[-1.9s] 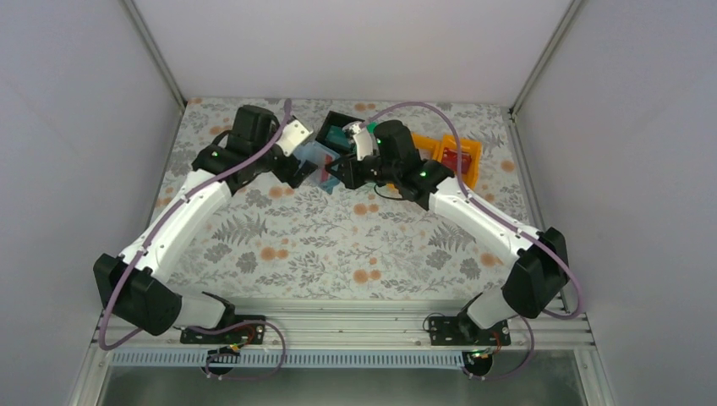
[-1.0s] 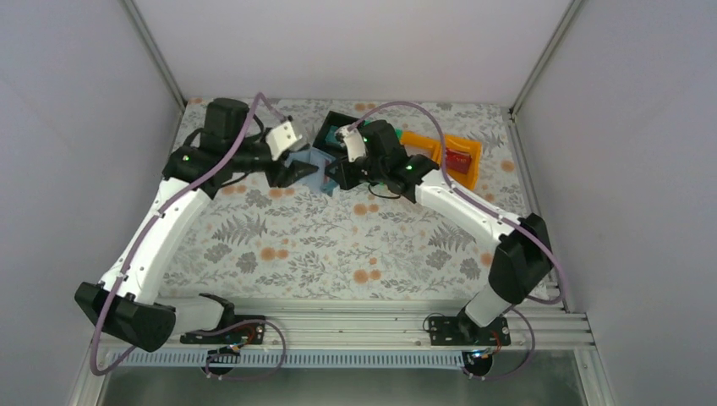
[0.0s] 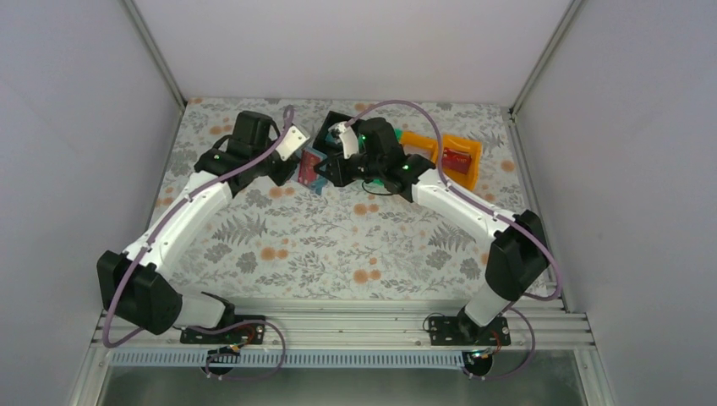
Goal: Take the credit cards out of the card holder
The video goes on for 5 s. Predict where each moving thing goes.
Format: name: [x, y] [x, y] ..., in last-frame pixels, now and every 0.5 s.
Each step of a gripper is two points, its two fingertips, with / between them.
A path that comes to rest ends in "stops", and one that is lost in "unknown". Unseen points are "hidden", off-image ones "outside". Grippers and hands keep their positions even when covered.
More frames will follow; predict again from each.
blue card holder: [310, 169] [307, 170] [309, 177] [310, 182] [303, 177] [291, 161] [299, 165] [305, 166] [307, 173] [300, 179] [297, 176]
red credit card: [310, 170] [311, 175] [317, 182] [321, 188] [315, 183] [300, 166] [308, 170] [317, 170] [319, 178] [306, 184] [303, 181]
robot's left gripper: [294, 155]/[299, 160] [278, 146]/[296, 164] [284, 147]/[300, 182] [295, 172]/[298, 187] [296, 181]/[296, 183] [276, 161]/[277, 163] [285, 165]/[286, 167] [282, 160]/[291, 171] [285, 159]/[292, 167] [299, 178]/[303, 181] [291, 172]/[296, 178]
robot's right gripper: [314, 169]/[316, 168] [315, 175]/[317, 174] [327, 183]/[327, 181] [328, 190]/[328, 188] [336, 191]/[338, 174] [334, 179]/[343, 159] [315, 181]/[324, 162] [316, 172]/[317, 171] [326, 185]/[328, 184] [306, 186]/[307, 185] [304, 184]/[305, 182]

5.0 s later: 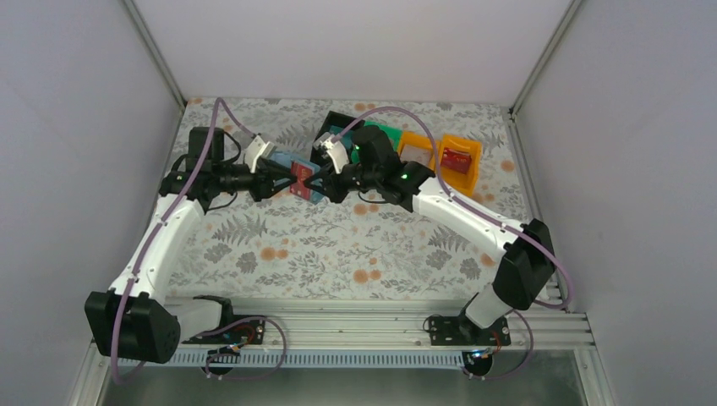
blue card holder: [297, 176] [298, 186] [301, 188] [303, 179] [303, 180] [306, 183] [307, 179] [308, 177] [309, 175] [311, 175] [314, 178]
red credit card: [303, 181] [305, 191] [306, 192] [308, 183] [312, 181] [315, 181] [315, 179] [315, 177] [315, 176] [316, 178] [317, 181]
robot's left gripper: [291, 172]/[296, 179] [295, 186]/[295, 187] [295, 188]/[295, 194] [300, 177]/[301, 182] [299, 187]/[299, 188] [297, 181]/[297, 182] [303, 175]/[304, 185] [305, 174]/[305, 175] [305, 174]/[305, 175] [301, 174]/[301, 175] [307, 174]/[309, 182]
robot's right gripper: [304, 184]/[305, 182] [307, 193]/[308, 191] [310, 195]/[310, 193] [311, 185]/[312, 183] [306, 176]/[309, 170] [311, 176]/[311, 173] [309, 173]/[309, 171] [311, 169]/[311, 167] [309, 174]/[310, 169] [319, 170]/[319, 168] [319, 175]/[319, 173]

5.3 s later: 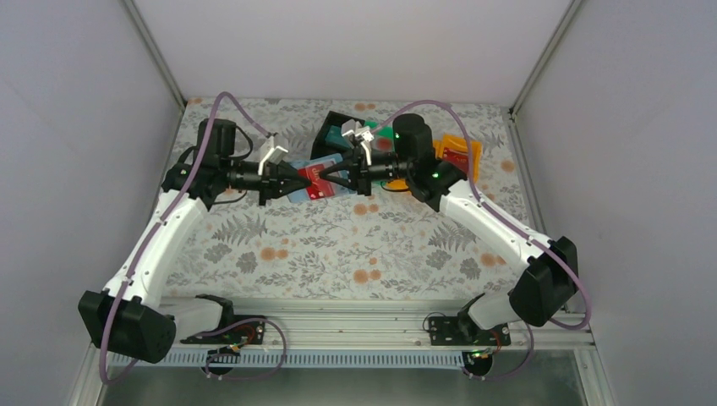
blue card holder: [315, 178] [316, 213] [318, 247] [311, 250] stops
red credit card: [317, 182] [295, 173] [273, 165] [278, 170] [294, 181] [295, 165] [299, 167] [304, 171] [330, 170] [404, 163] [455, 159]
robot's left gripper: [310, 181]/[310, 182] [274, 169]/[275, 169] [266, 166]/[266, 167] [269, 169]/[270, 169] [288, 185]/[288, 185] [286, 162]/[286, 162] [292, 166]/[291, 166] [296, 170]/[296, 170] [301, 173]/[295, 173] [270, 149]/[283, 156] [263, 153]/[282, 165]
robot's right gripper: [320, 175]/[320, 173] [354, 170]/[355, 169] [319, 236]/[320, 235] [319, 214]/[328, 208] [316, 181]/[320, 163] [341, 149]/[348, 129] [321, 167]/[316, 163] [313, 168]/[309, 166] [309, 171]/[308, 171] [377, 113]/[377, 112] [456, 139]/[456, 138]

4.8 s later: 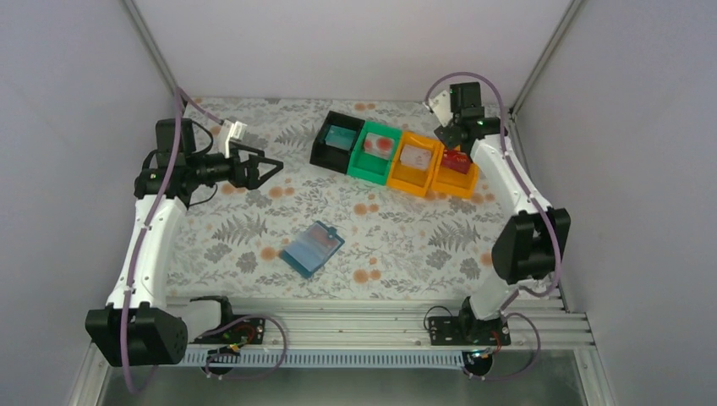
blue card holder: [311, 249] [311, 249] [311, 249] [311, 249] [311, 249] [311, 249] [311, 249] [311, 249] [310, 250] [307, 252] [308, 269]
robot's left gripper: [263, 154]/[282, 165] [265, 153]/[282, 165] [269, 155]/[284, 166] [271, 156]/[285, 167] [271, 156]/[285, 167] [270, 165]/[286, 176] [272, 213]/[289, 209] [269, 225]/[288, 217] [278, 235]/[296, 226] [288, 242]/[302, 235] [305, 238]/[305, 238]
robot's right gripper: [451, 126]/[452, 125] [460, 154]/[461, 153] [462, 154]/[463, 154] [463, 157]/[465, 153] [459, 168]/[475, 141] [461, 146]/[483, 120] [435, 59]/[481, 36] [334, 162]/[352, 139] [313, 220]/[332, 209] [324, 244]/[335, 239] [319, 248]/[329, 245]

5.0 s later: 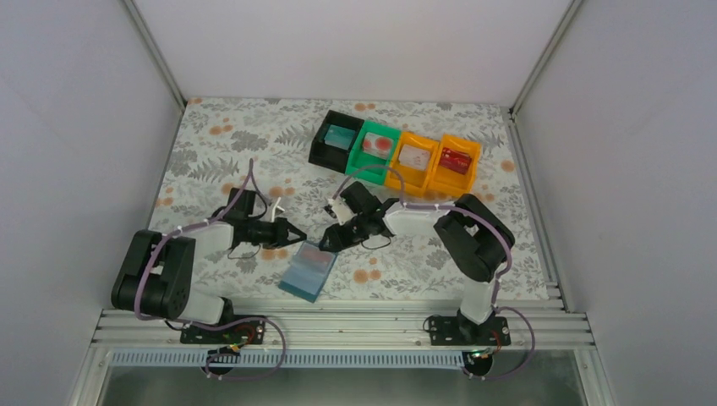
blue card holder: [308, 270] [308, 270] [308, 270] [320, 260] [334, 247] [348, 234] [348, 234] [348, 234] [348, 234] [349, 221] [348, 164]
robot's left gripper: [305, 237]/[306, 237] [305, 199]/[308, 200] [275, 180]/[288, 194] [286, 229]/[291, 252] [305, 215]/[309, 236] [310, 212]/[318, 230] [310, 209]/[323, 218] [319, 230]/[333, 231] [324, 233]/[337, 233] [333, 231]/[333, 231] [324, 160]/[325, 162]
robot's right gripper: [320, 247]/[330, 244] [328, 244]/[343, 235] [316, 253]/[328, 240] [344, 246]/[345, 246] [369, 231]/[370, 231] [377, 231]/[384, 233] [364, 193]/[379, 194] [362, 223]/[371, 224] [353, 227]/[364, 228] [359, 216]/[371, 218] [377, 178]/[387, 167]

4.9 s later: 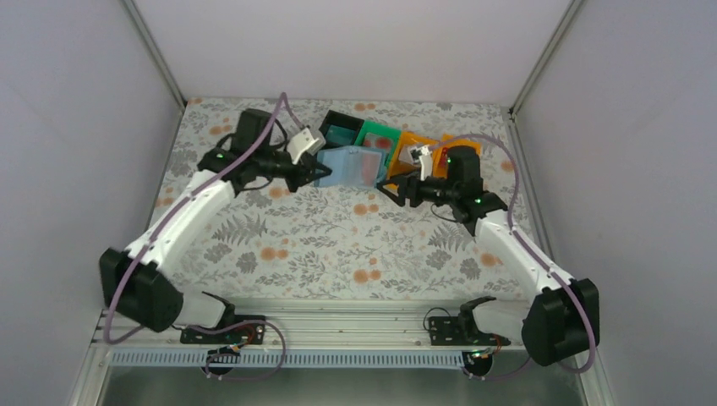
blue card holder: [351, 166] [336, 157] [332, 163] [331, 167] [329, 167] [324, 165] [324, 167] [326, 171] [329, 178] [327, 176] [322, 167]
robot's left gripper: [329, 170]/[330, 172] [309, 157]/[310, 160] [304, 163]/[305, 166] [304, 164]/[305, 167] [306, 165]/[307, 168] [307, 167]/[308, 170] [308, 171]/[309, 173] [304, 172]/[307, 190] [306, 182]/[307, 196] [306, 188]/[306, 190] [301, 172]/[301, 175]
robot's right gripper: [377, 186]/[389, 179] [368, 175]/[373, 158] [363, 172]/[368, 157] [366, 164]/[371, 149] [345, 182]/[349, 161] [321, 175]/[330, 155] [319, 161]/[323, 153] [327, 164]/[329, 160] [329, 173]/[331, 168] [330, 184]/[330, 178] [339, 177]/[348, 158]

